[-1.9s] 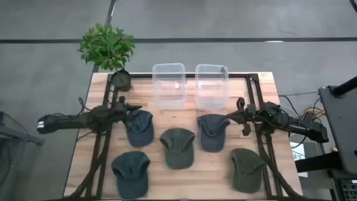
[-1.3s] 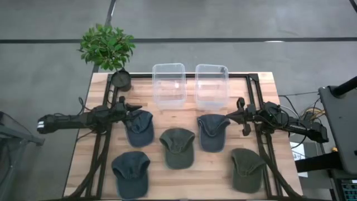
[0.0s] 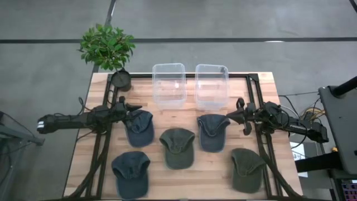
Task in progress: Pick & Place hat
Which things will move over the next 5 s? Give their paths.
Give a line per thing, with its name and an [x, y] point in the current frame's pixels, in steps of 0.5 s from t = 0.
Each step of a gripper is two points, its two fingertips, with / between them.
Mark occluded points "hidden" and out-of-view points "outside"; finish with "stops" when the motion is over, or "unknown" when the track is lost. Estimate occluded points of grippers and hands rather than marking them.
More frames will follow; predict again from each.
navy blue cap: [213, 132] [213, 132] [213, 132] [213, 132] [213, 132] [213, 132] [213, 132] [213, 134] [213, 136] [209, 125] [204, 92]
robot's right gripper: [226, 116]/[226, 116] [241, 109]/[241, 109] [233, 117]/[233, 117] [236, 132]/[236, 132] [230, 134]/[230, 134] [229, 135]/[233, 134] [222, 135]/[227, 133] [221, 137]/[225, 136] [222, 139]/[222, 139] [216, 129]/[216, 129] [212, 96]/[212, 96]

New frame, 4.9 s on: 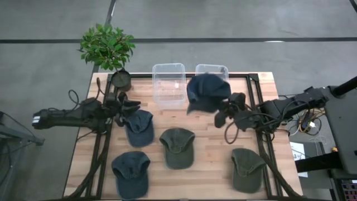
navy blue cap: [208, 93] [190, 88] [184, 88] [184, 88] [181, 91] [180, 90] [169, 74] [169, 74] [171, 77] stops
robot's left gripper: [144, 105]/[145, 108] [158, 101]/[159, 105] [166, 97]/[167, 102] [172, 94]/[174, 98] [174, 93]/[176, 95] [173, 93]/[173, 93] [161, 81]/[161, 81] [163, 83]/[163, 83] stops
robot's right gripper: [213, 100]/[213, 100] [200, 95]/[200, 95] [195, 95]/[195, 95] [195, 94]/[196, 94] [193, 97]/[193, 97] [190, 101]/[192, 100] [198, 110]/[202, 105] [209, 111]/[212, 106] [211, 112]/[214, 108] stops

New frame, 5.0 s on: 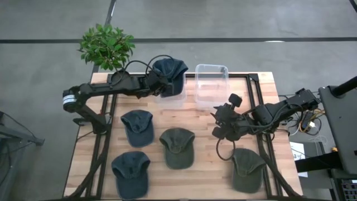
navy blue cap: [170, 77] [172, 82] [171, 83] [171, 83] [170, 87] stops
robot's left gripper: [163, 84]/[163, 84] [162, 84]/[164, 84] [161, 84]/[165, 85] [158, 80]/[162, 81] [155, 78]/[160, 80] [146, 115]/[150, 117] [121, 133]/[126, 134] [121, 134]/[125, 134] [125, 133]/[130, 132] [129, 135]/[133, 135] [133, 133]/[133, 133]

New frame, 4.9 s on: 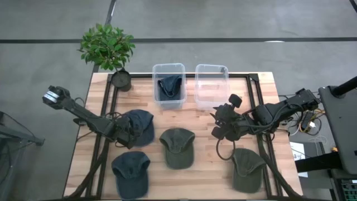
navy blue cap: [139, 127] [144, 119] [154, 113] [151, 117] [134, 119] [138, 97] [143, 78] [154, 76] [165, 75] [169, 76] [170, 80]
robot's left gripper: [133, 134]/[133, 134] [131, 129]/[131, 129] [144, 113]/[144, 113] [153, 124]/[153, 124] [138, 130]/[138, 130] [145, 93]/[145, 93] [149, 94]/[149, 94] [159, 94]/[159, 94] [160, 81]/[160, 81] [162, 81]/[162, 81] [164, 84]/[164, 84]

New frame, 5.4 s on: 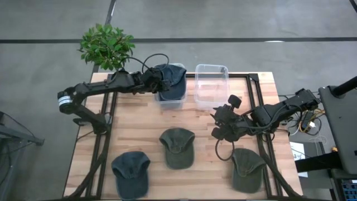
robot's left gripper: [163, 86]/[164, 86] [162, 86]/[163, 86] [158, 87]/[163, 87] [155, 79]/[160, 80] [164, 82]/[169, 82] [166, 83]/[171, 85] [155, 95]/[161, 98] [129, 132]/[136, 132] [117, 162]/[124, 163] [107, 175]/[115, 176] [112, 181]/[119, 183]

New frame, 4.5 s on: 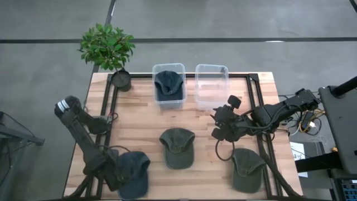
navy blue cap: [131, 174] [131, 174] [131, 174] [133, 175] [134, 175] [131, 159] [145, 139] [150, 127] [146, 125] [142, 123] [155, 103]
robot's left gripper: [107, 175]/[115, 176] [112, 181]/[119, 183] [113, 183]/[120, 184] [117, 185]/[122, 186] [122, 181]/[122, 181] [115, 166]/[115, 166] [134, 146]/[134, 146] [134, 137]/[134, 137] [134, 138]/[134, 139] [135, 134]/[135, 134] [154, 121]/[154, 121]

